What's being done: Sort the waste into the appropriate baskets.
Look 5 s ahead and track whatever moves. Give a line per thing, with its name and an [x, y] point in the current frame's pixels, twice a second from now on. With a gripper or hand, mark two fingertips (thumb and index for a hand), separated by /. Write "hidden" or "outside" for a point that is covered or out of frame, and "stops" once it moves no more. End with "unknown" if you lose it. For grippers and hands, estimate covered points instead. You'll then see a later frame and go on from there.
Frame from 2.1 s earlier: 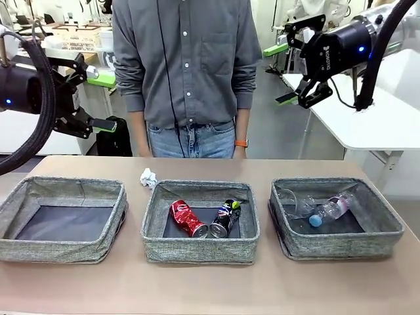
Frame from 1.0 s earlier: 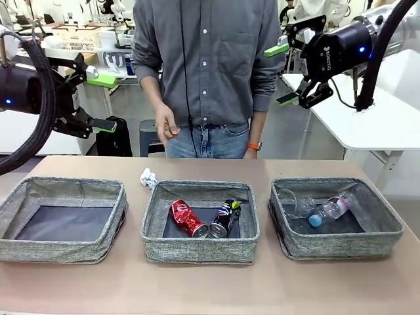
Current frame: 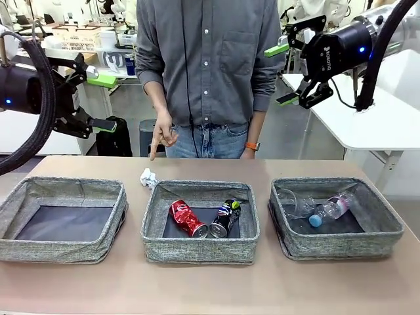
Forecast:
hand on the left: [171, 140]/[152, 159] [171, 140]/[152, 159] [171, 140]/[152, 159] [172, 141]/[154, 159] [172, 141]/[155, 158] [174, 142]/[160, 148] [174, 142]/[161, 146] [175, 142]/[162, 146] [175, 142]/[162, 146] [174, 142]/[162, 146] [173, 141]/[163, 155]
robot's left gripper: [115, 83]/[116, 124] [146, 122]/[121, 136] [147, 128]/[116, 133] [146, 137]/[115, 139] [155, 158]/[128, 156] [159, 172]/[133, 171] [159, 174]/[134, 174] [153, 179]/[144, 179] [150, 181]/[149, 181] [148, 179]/[147, 179] [144, 178]/[143, 178]

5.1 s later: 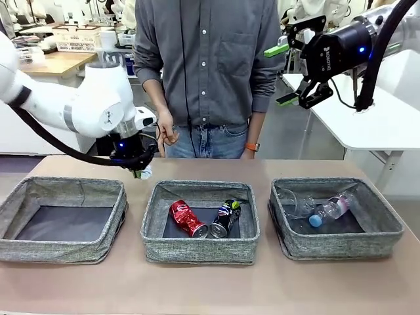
crumpled white paper: [143, 171] [126, 165] [110, 159] [127, 159] [156, 138] [177, 99] [192, 71] [201, 50] [207, 41] stops
hand on the left: [173, 140]/[163, 157] [163, 152]/[157, 165] [154, 163]/[150, 174] [149, 167]/[146, 177] [149, 167]/[145, 177] [149, 167]/[146, 177] [154, 167]/[151, 177] [162, 167]/[158, 177] [165, 167]/[162, 177] [166, 167]/[163, 177] [170, 163]/[167, 174]
hand on the right: [240, 175]/[242, 184] [235, 174]/[238, 183] [230, 174]/[233, 183] [227, 173]/[229, 182] [226, 173]/[229, 182] [227, 174]/[229, 183] [231, 174]/[233, 183] [237, 174]/[239, 183] [240, 174]/[242, 183] stops
robot's left gripper: [138, 176]/[136, 176] [97, 158]/[95, 158] [94, 161]/[92, 161] [119, 167]/[117, 167] [152, 140]/[149, 140] [165, 97]/[162, 96] [192, 74]/[189, 74] [200, 60]/[197, 61] [204, 35]/[200, 35] [204, 39]/[201, 39] [204, 39]/[201, 39]

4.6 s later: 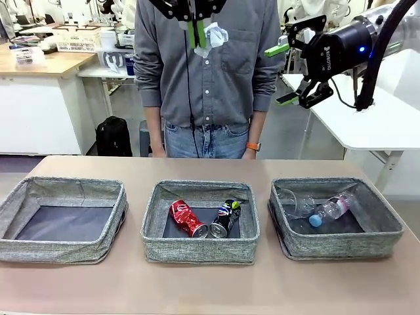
crumpled white paper: [209, 39] [209, 39] [209, 39] [209, 39] [209, 39] [168, 77] [117, 125] [65, 173] [68, 182] [77, 217] [83, 224]
hand on the left: [167, 167]/[163, 177] [171, 162]/[168, 173] [179, 148]/[178, 157] [133, 147]/[111, 160] [120, 147]/[92, 161] [120, 147]/[93, 161] [121, 148]/[94, 162] [121, 148]/[96, 162] [121, 149]/[96, 163] [121, 150]/[95, 163] [131, 146]/[116, 159]
robot's left gripper: [204, 39]/[201, 39] [204, 39]/[201, 39] [204, 39]/[201, 39] [204, 39]/[201, 39] [204, 39]/[201, 39] [204, 40]/[201, 40] [114, 98]/[112, 98] [46, 187]/[44, 187] [62, 187]/[60, 188] [76, 181]/[44, 190] [81, 173]/[47, 181]

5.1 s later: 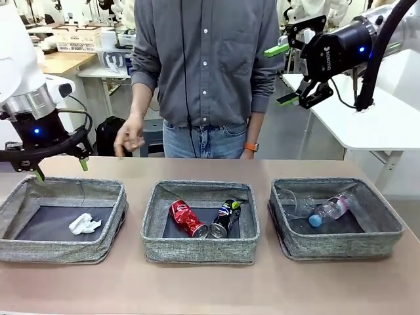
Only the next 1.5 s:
hand on the left: [133, 145]/[121, 157] [159, 160]/[155, 171] [152, 165]/[148, 176] [150, 167]/[146, 177]
hand on the right: [240, 175]/[241, 184] [230, 173]/[232, 182] stops
robot's left gripper: [83, 170]/[45, 179] [110, 156]/[71, 169] [88, 77]/[78, 123] [51, 70]/[72, 127]

